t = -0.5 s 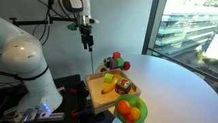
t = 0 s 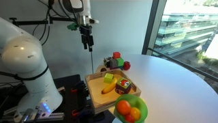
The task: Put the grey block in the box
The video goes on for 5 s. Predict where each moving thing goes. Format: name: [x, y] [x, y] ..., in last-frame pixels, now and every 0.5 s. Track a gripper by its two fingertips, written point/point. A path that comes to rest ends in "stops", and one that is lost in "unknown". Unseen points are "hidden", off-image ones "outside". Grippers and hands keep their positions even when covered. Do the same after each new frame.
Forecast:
gripper: [90, 52]/[86, 50] [94, 49]/[89, 47] [101, 45]/[96, 42] [105, 46]/[100, 43] [108, 48]/[103, 44] [110, 52]/[106, 48] [112, 56]/[109, 52] [114, 59]/[111, 55] [116, 62]/[112, 57] [117, 64]/[112, 60] [116, 65]/[113, 62]

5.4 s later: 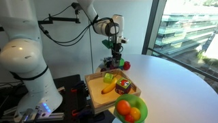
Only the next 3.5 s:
grey block: [115, 62] [116, 65] [118, 68] [118, 70] [118, 72] stops
gripper: [116, 63]/[114, 61] [118, 63]/[116, 60] [119, 67]/[117, 64] [119, 71]/[117, 68] [121, 69]/[116, 64] [115, 63]/[111, 58] [114, 54]/[110, 50] [114, 49]/[110, 46]

